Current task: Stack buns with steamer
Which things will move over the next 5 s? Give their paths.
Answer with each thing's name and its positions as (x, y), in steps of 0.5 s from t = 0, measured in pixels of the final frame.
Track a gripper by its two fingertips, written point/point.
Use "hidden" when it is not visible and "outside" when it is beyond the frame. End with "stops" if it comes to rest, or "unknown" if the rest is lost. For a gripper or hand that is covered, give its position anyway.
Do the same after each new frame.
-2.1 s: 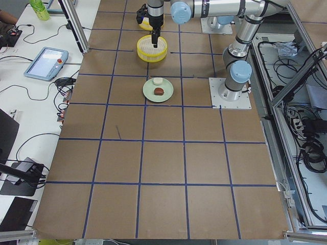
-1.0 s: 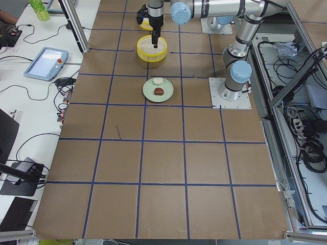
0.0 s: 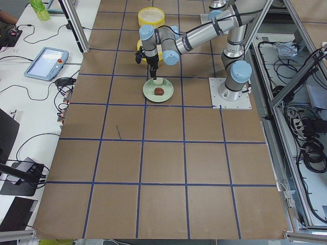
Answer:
white bun: (158, 81) (158, 81) (158, 81) (154, 67) (150, 54) (146, 43) (146, 42) (147, 43) hidden hidden hidden
yellow steamer basket: (151, 18) (151, 18) (151, 19) (152, 14) (152, 10) (152, 6) (152, 7) (151, 10) (149, 18) (149, 29) (150, 39)
robot's left gripper: (156, 81)/(157, 71) (159, 84)/(160, 74) (161, 84)/(162, 77) (158, 79)/(158, 78) (152, 60)/(152, 60) (150, 44)/(150, 43) (150, 43)/(150, 42) (151, 47)/(150, 39) (147, 61)/(148, 51) (155, 84)/(158, 75) (161, 94)/(164, 84)
robot's right gripper: (151, 6)/(151, 0) (153, 11)/(153, 7) (153, 10)/(153, 10) (152, 8)/(153, 8) outside outside outside outside (150, 9)/(150, 8) (151, 25)/(152, 24) (154, 30)/(154, 30)

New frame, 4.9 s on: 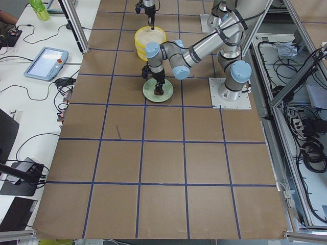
brown bun: (159, 91) (157, 91) (155, 90) (151, 81) (150, 66) (150, 49) (150, 39) (150, 36) stops
robot's left gripper: (161, 93)/(164, 83) (160, 95)/(162, 87) (155, 91)/(156, 89) (151, 83)/(152, 82) (151, 69)/(151, 69) (151, 51)/(151, 50) (151, 39)/(151, 38) (152, 38)/(151, 36) (152, 41)/(151, 32) (147, 43)/(148, 34) (144, 49)/(147, 40)
robot's right gripper: (154, 30)/(154, 29) (154, 30)/(154, 30) (155, 30)/(155, 30) (155, 31)/(155, 30) (155, 31)/(155, 30) (152, 28)/(153, 22) (155, 3)/outside outside stops

